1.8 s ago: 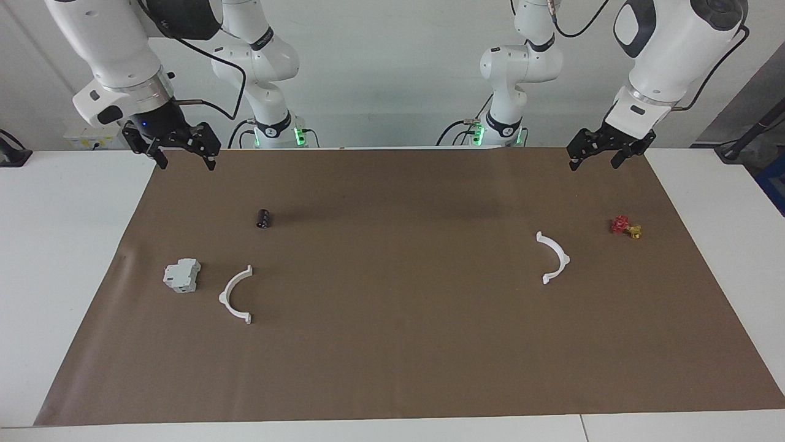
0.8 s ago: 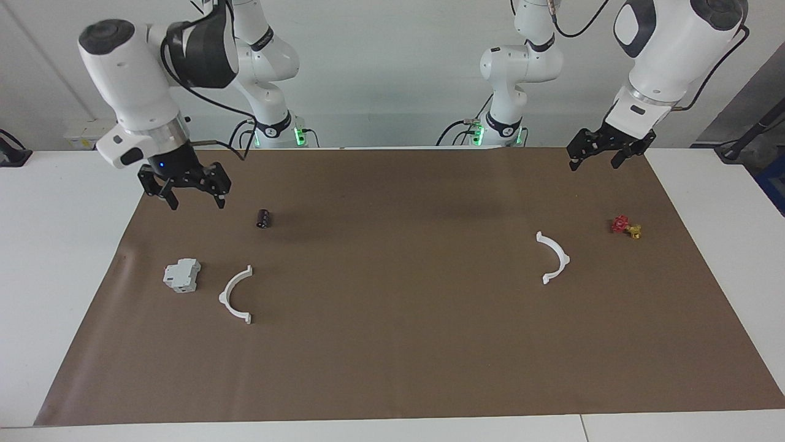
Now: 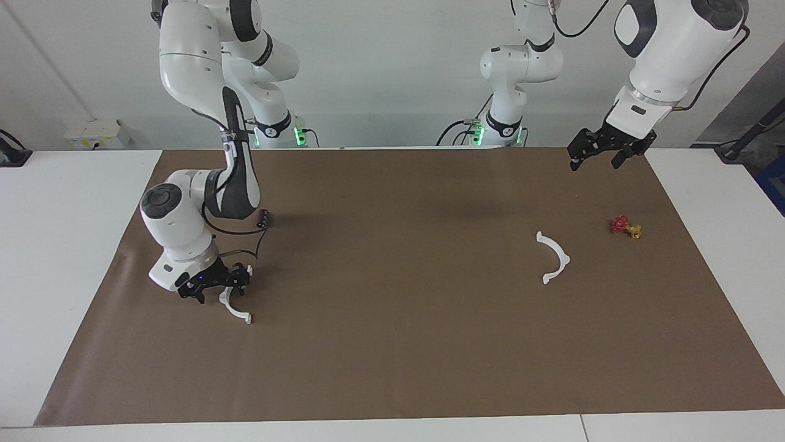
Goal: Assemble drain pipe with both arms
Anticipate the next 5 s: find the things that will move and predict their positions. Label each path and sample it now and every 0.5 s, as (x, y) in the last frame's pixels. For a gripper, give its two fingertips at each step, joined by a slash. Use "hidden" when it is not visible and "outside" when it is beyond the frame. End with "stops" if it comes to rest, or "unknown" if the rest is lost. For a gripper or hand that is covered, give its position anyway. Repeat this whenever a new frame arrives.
white half-ring pipe clamp: (234, 295) (234, 295) (239, 293) (273, 280) (349, 268) (385, 265) stops
robot's right gripper: (202, 301)/(239, 293) (214, 302)/(238, 298) (220, 302)/(228, 301) (259, 284)/(268, 283) (351, 264)/(359, 263) (371, 268)/(379, 268) (369, 271)/(376, 270) (374, 268)/(381, 267) (373, 268)/(381, 267) (373, 268)/(380, 267) (363, 264)/(390, 261)

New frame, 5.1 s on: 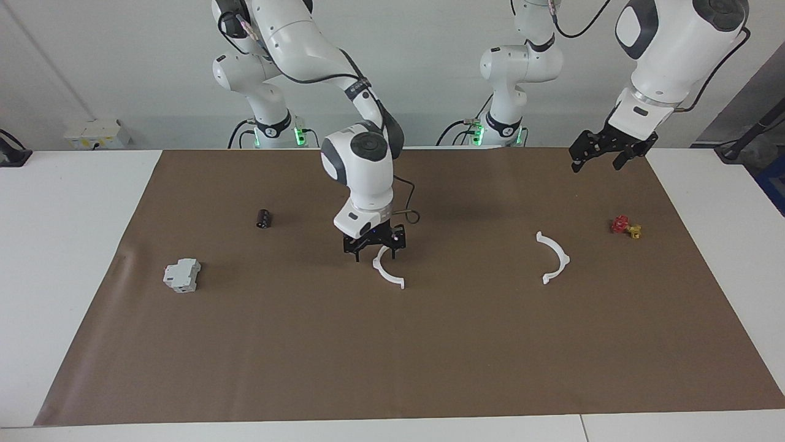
white half-ring pipe clamp: (554, 258) (554, 258) (554, 258) (554, 258) (554, 258) (554, 258) (550, 256) (537, 255) (521, 258) (498, 256) (472, 253)
robot's left gripper: (578, 168)/(617, 165) (582, 185)/(618, 180) (579, 207)/(609, 197) (565, 230)/(588, 216) (553, 242)/(574, 228) (543, 247)/(564, 235) (544, 248)/(558, 240) (543, 243)/(544, 242) (523, 247)/(524, 246) (495, 244)/(496, 243) (469, 240)/(470, 238)
robot's right gripper: (359, 261)/(390, 258) (276, 249)/(316, 252) (193, 208)/(234, 213) (157, 197)/(198, 203) (150, 180)/(197, 183) (143, 182)/(189, 184) (145, 177)/(191, 178) (151, 173)/(198, 172) (156, 165)/(203, 164) stops

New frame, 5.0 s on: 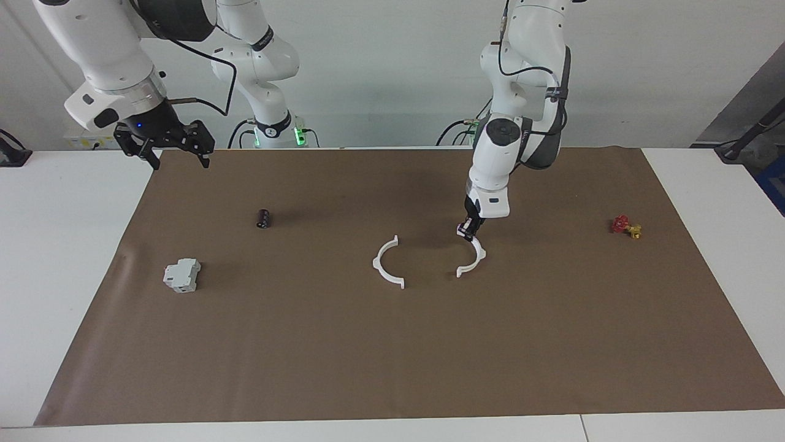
white half-ring pipe clamp: (472, 253) (449, 260) (433, 262) (424, 263) stops
robot's left gripper: (468, 240)/(470, 238) (446, 246)/(447, 244) (430, 250)/(431, 248) (421, 249)/(422, 247) stops

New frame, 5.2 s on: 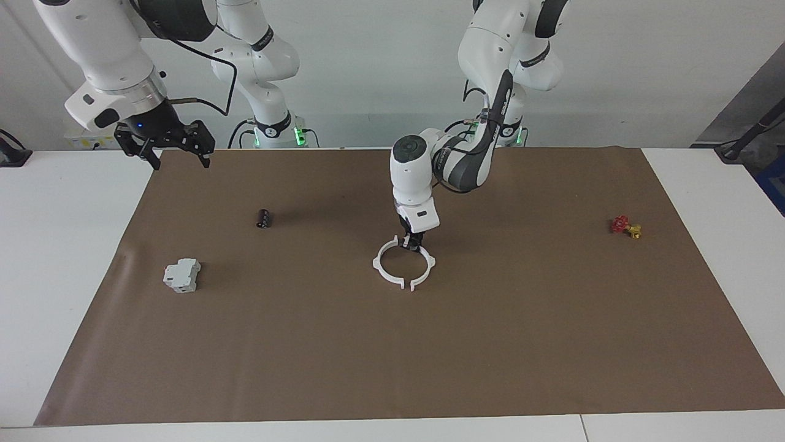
robot's left gripper: (416, 250)/(417, 248) (414, 250)/(415, 248) (409, 247)/(409, 245) (408, 247)/(409, 246) (408, 248)/(409, 246) (408, 249)/(410, 246) (409, 250)/(411, 246) (412, 252)/(416, 245) (412, 253)/(418, 243) (442, 243)/(449, 232) (470, 230)/(482, 216)

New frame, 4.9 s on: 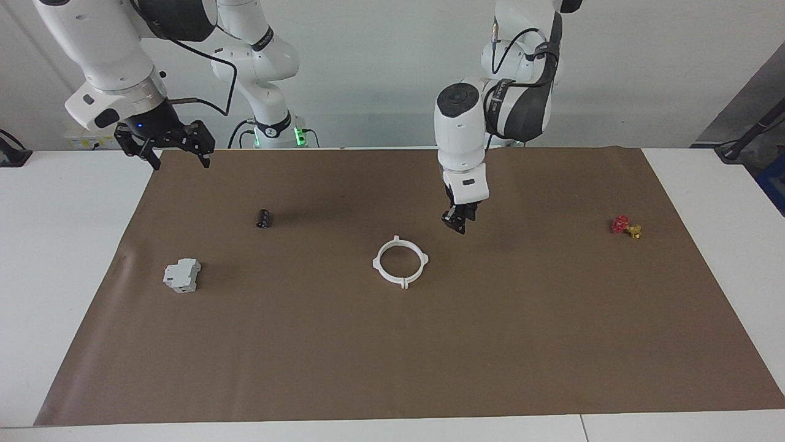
robot's left gripper: (462, 232)/(472, 219) (504, 221)/(523, 205) (562, 201)/(593, 183) (605, 185)/(639, 171) (592, 184)/(627, 175) (603, 174)/(639, 168) (603, 172)/(639, 167) (604, 179)/(641, 174) stops

